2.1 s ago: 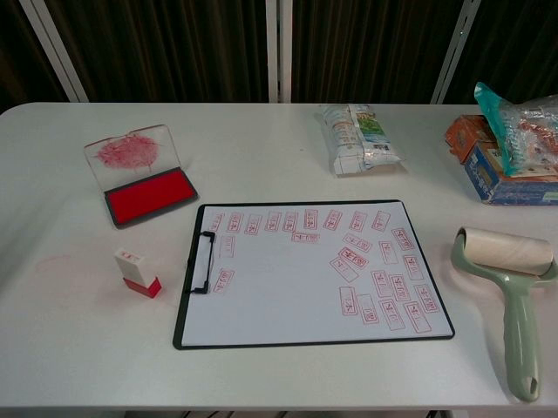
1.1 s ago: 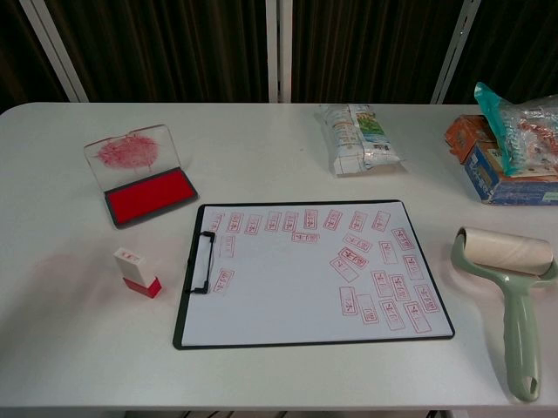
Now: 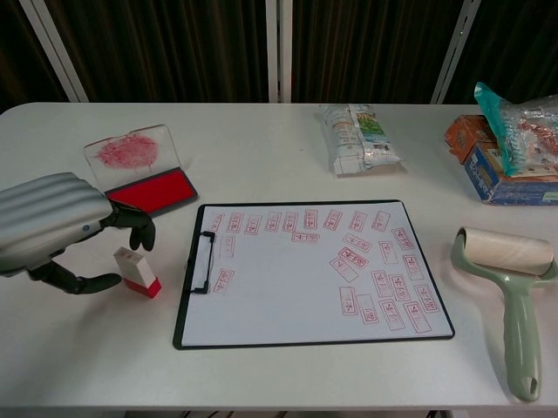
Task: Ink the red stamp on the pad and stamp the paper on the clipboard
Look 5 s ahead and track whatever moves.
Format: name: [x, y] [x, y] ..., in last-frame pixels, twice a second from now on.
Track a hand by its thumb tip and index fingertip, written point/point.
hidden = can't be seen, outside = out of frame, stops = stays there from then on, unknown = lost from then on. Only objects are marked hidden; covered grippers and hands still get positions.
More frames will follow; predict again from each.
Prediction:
white and red stamp: [138, 273] [136, 273] [136, 274] [133, 275] [140, 215] [155, 177] [166, 175] [159, 178] [159, 177] [167, 154] [214, 192]
left robot hand: [119, 279]/[134, 248] [125, 276]/[126, 252] [130, 279]/[132, 255] [130, 279]/[129, 258] [138, 217]/[131, 196] [155, 176]/[147, 157] [168, 172]/[160, 156] [162, 176]/[153, 159] [162, 178]/[153, 160] [170, 154]/[161, 133] [214, 194]/[208, 169]

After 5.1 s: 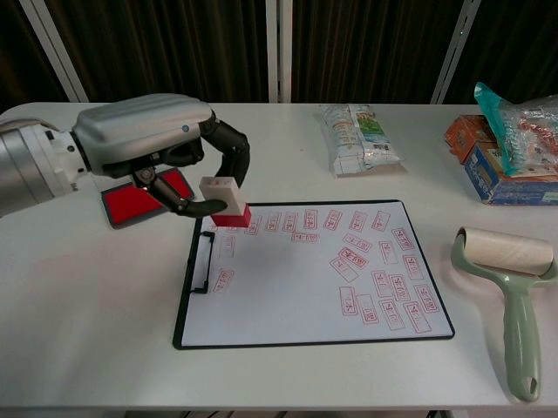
white and red stamp: [225, 202] [249, 219] [254, 221] [253, 223] [254, 224] [256, 225] [256, 226] [256, 225] [245, 210] [184, 165] [58, 223]
left robot hand: [225, 206]/[220, 179] [251, 220]/[245, 197] [257, 222]/[250, 200] [256, 224]/[249, 202] [258, 225]/[251, 204] [260, 226]/[253, 205] [261, 230]/[255, 207] [261, 232]/[255, 206] [250, 216]/[244, 189] [189, 169]/[181, 139] [63, 229]/[55, 201]

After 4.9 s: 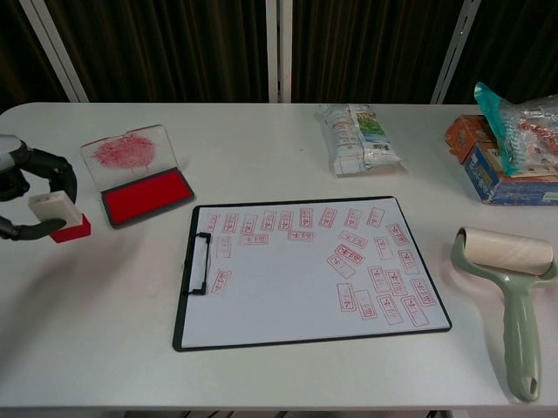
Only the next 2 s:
white and red stamp: [60, 217] [52, 248] [53, 253] stops
left robot hand: [65, 223]/[57, 194] [57, 253]/[48, 227] [58, 258]/[50, 231] [54, 261]/[49, 231] [46, 261]/[47, 229]

